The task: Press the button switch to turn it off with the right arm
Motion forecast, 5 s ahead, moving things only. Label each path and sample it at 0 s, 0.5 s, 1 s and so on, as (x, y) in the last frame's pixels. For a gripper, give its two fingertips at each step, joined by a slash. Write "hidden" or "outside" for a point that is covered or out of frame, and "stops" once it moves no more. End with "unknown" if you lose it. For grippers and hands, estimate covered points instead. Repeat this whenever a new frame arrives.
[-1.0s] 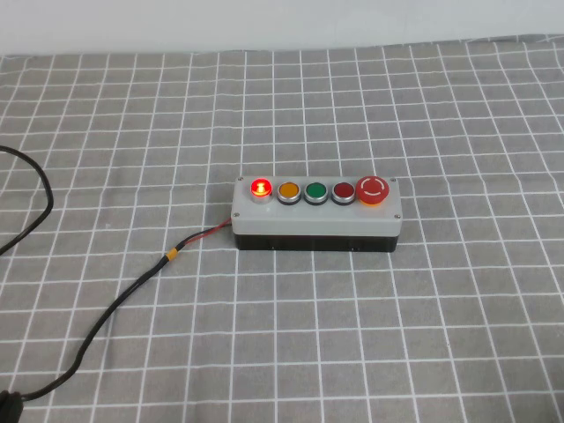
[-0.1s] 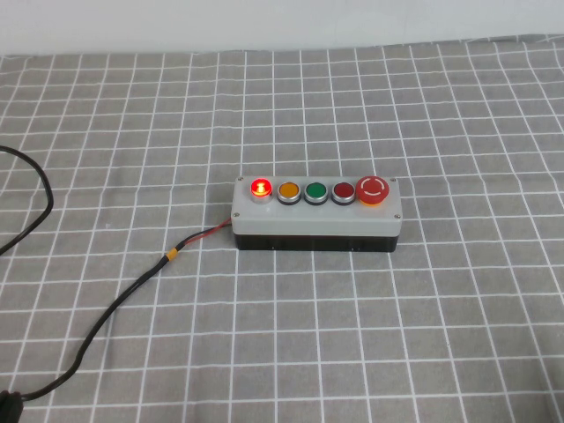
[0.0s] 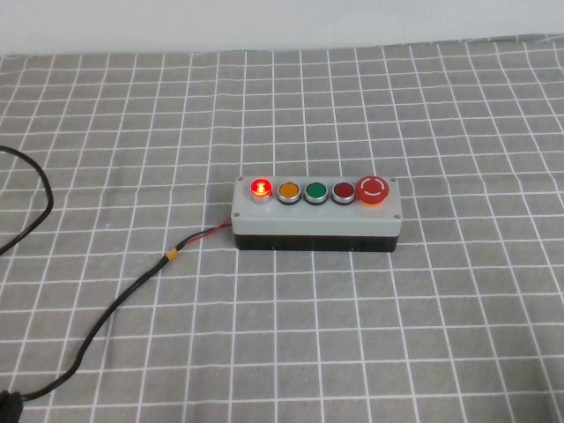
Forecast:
robot's right gripper: outside outside outside outside outside (395, 120)/(395, 120) (262, 150)/(262, 150) (259, 174)/(259, 174) (260, 181)/(260, 181) (284, 46)/(284, 46) (450, 76)/(450, 76)

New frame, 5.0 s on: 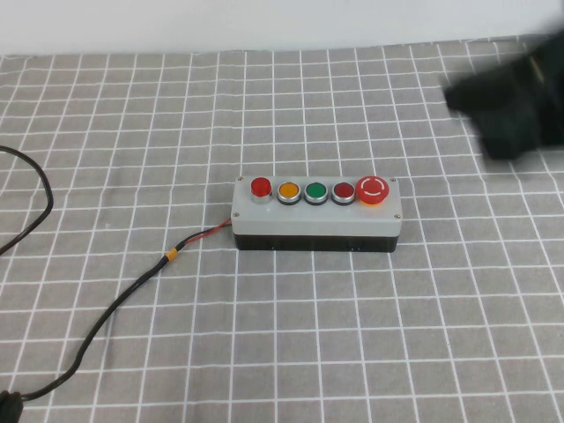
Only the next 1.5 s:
robot's right gripper: (450, 76)/(450, 76) (500, 291)/(500, 291) outside outside

